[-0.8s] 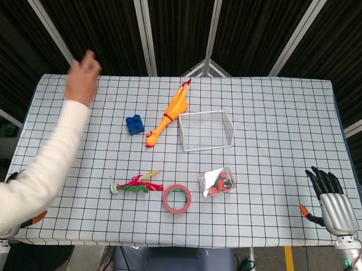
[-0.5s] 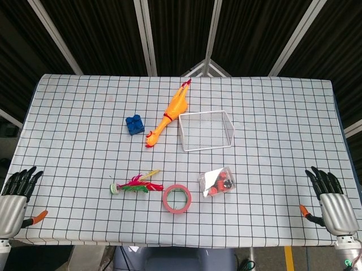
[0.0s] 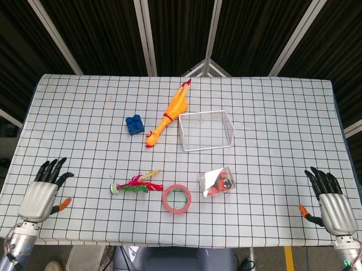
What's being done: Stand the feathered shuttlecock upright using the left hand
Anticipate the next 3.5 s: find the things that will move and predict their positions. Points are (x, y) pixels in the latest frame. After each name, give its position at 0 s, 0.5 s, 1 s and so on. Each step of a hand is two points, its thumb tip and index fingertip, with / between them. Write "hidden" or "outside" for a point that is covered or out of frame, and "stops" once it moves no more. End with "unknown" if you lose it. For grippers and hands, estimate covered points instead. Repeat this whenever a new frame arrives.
colorful feathered shuttlecock: (136, 184) (136, 184) (136, 184) (136, 184) (138, 176) (128, 175) (131, 176) (126, 178)
left robot hand: (70, 198)/(74, 175) (119, 198)/(122, 183) (138, 193)/(140, 184) (139, 190)/(140, 184) (132, 185)/(134, 176) (125, 181)/(126, 177) (123, 182)/(124, 179) (119, 195)/(123, 158)

